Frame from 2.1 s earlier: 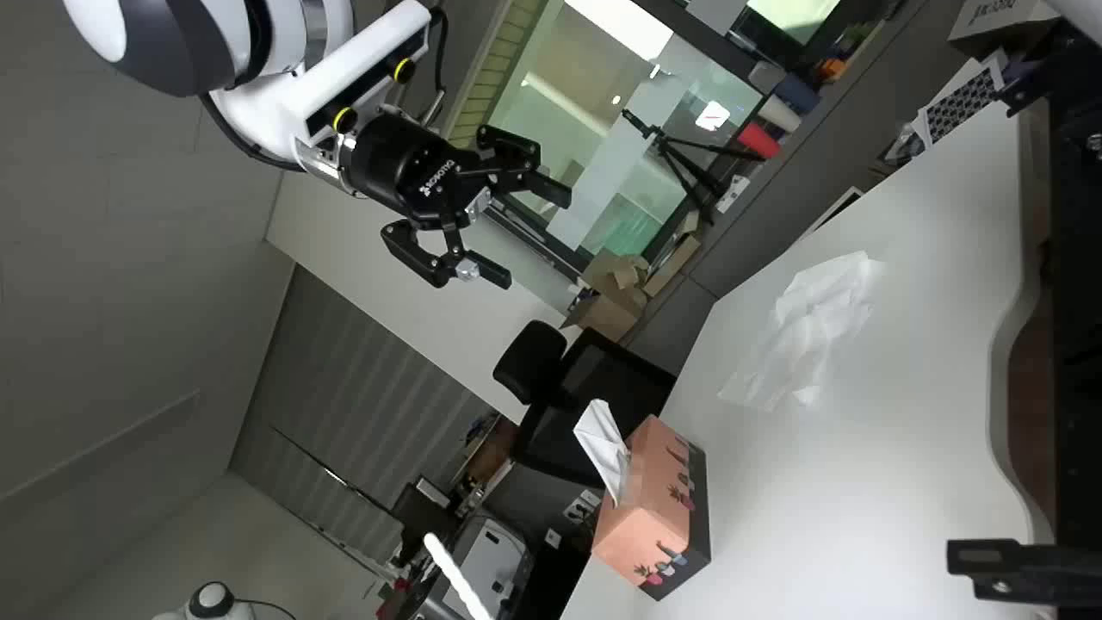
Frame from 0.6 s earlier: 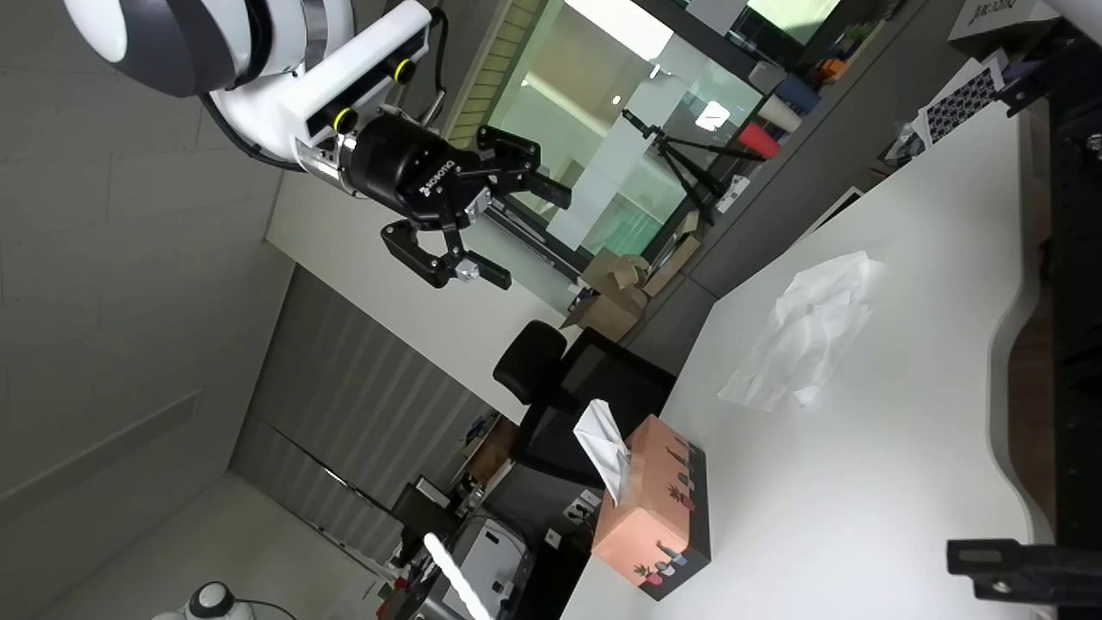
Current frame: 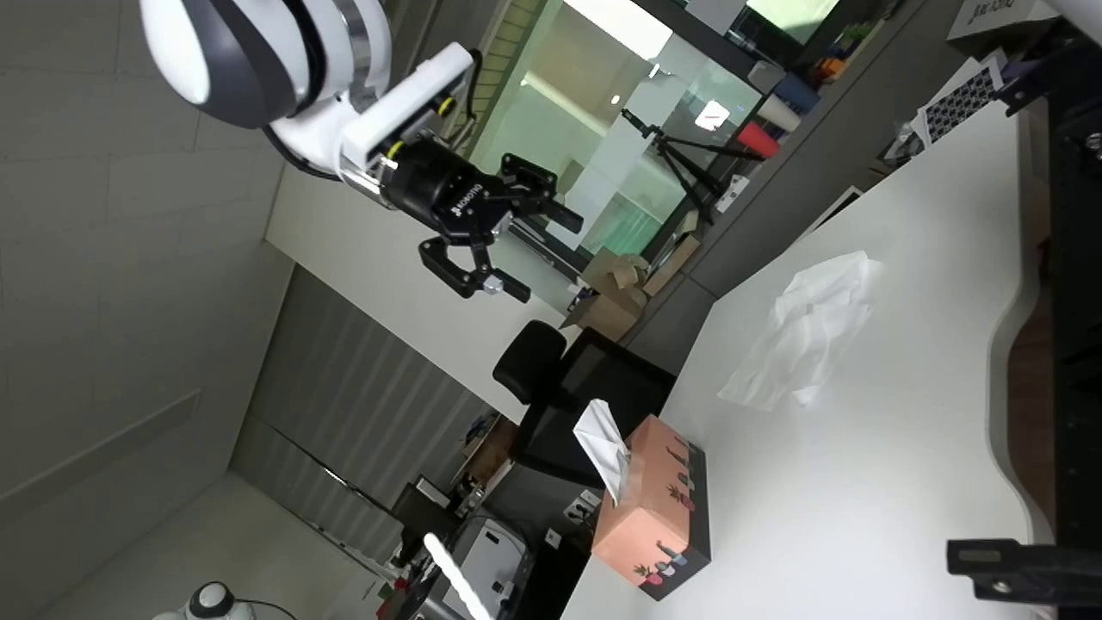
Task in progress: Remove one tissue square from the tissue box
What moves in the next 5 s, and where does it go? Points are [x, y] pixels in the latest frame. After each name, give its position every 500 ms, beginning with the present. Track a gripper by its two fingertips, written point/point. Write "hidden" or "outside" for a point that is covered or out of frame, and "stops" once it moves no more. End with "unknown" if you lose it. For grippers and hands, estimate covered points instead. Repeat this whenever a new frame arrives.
black two-finger gripper: [579, 226]/[527, 296] [605, 279]/[566, 334] [589, 320]/[558, 370] [588, 346]/[559, 394] [587, 355]/[560, 401] [587, 355]/[560, 401] [593, 358]/[567, 403] [597, 378]/[573, 419] [600, 402]/[578, 438] [611, 429]/[596, 447] [602, 431]/[592, 442]

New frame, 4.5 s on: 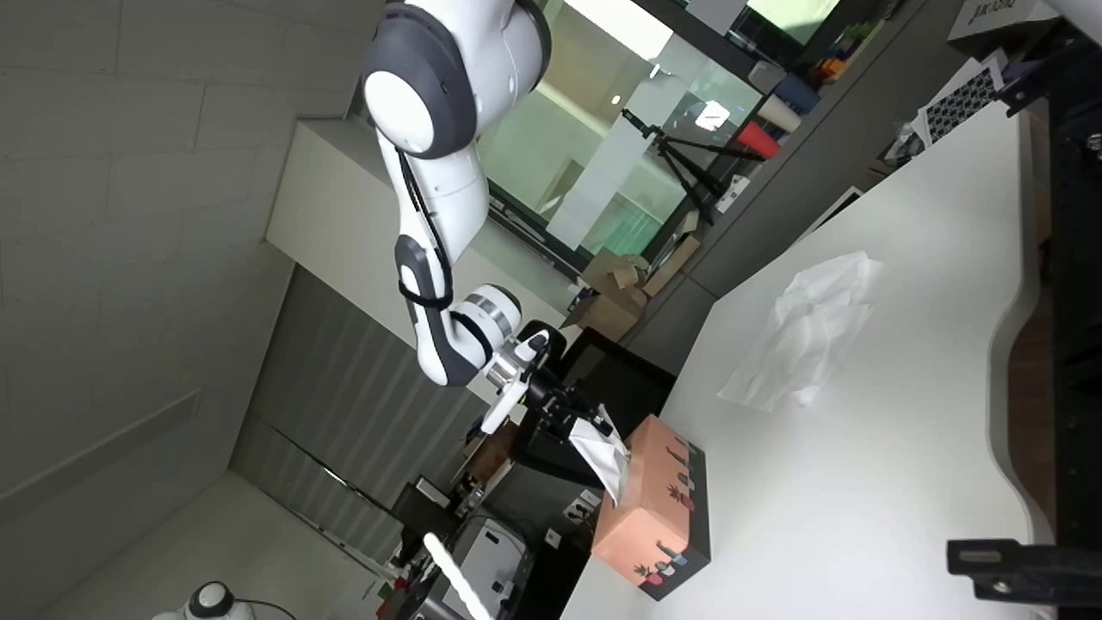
white tissue: [604, 455] [603, 454] [598, 450] [575, 425] [546, 387] [614, 347] [681, 307] [721, 306] [756, 311] [774, 294] [764, 313]
black two-finger gripper: [611, 431]/[598, 448] [601, 431]/[592, 441] [588, 426]/[582, 431] [556, 388]/[550, 393] [535, 346]/[530, 351] [595, 311]/[592, 317] [655, 277]/[653, 282] [688, 273]/[687, 278] [718, 274]/[716, 279] [733, 261]/[731, 266] [726, 287]/[726, 292]

